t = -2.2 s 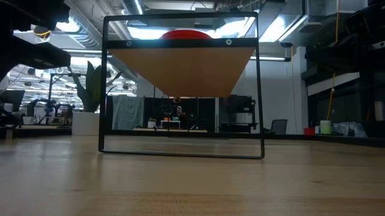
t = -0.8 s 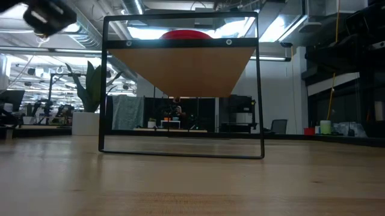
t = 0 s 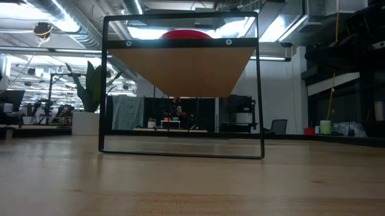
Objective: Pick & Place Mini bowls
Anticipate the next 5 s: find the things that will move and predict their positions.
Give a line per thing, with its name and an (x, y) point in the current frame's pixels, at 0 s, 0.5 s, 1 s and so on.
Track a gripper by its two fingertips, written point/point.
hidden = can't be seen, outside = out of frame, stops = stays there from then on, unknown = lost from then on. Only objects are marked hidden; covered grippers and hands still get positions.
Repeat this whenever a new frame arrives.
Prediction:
yellow mini bowl: hidden hidden (189, 5) (198, 22) hidden hidden hidden hidden hidden hidden hidden
robot's left gripper: outside outside (178, 8)/(178, 8) (185, 31)/(185, 31) (181, 52)/(181, 52) (178, 57)/(178, 57) (180, 58)/(180, 58) (181, 65)/(182, 65) (183, 65)/(185, 63) (186, 49)/(188, 46) (189, 45)/(189, 45)

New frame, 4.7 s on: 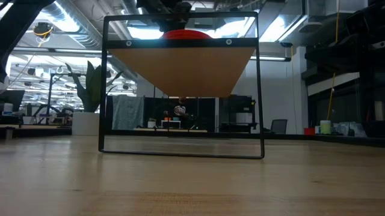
robot's left gripper: (187, 47)/(188, 45) (190, 45)/(190, 45) (200, 28)/(200, 28) (193, 30)/(193, 30) (189, 43)/(189, 43) (188, 46)/(188, 46) (190, 46)/(190, 46) (189, 49)/(189, 49) (187, 55)/(187, 55) stops

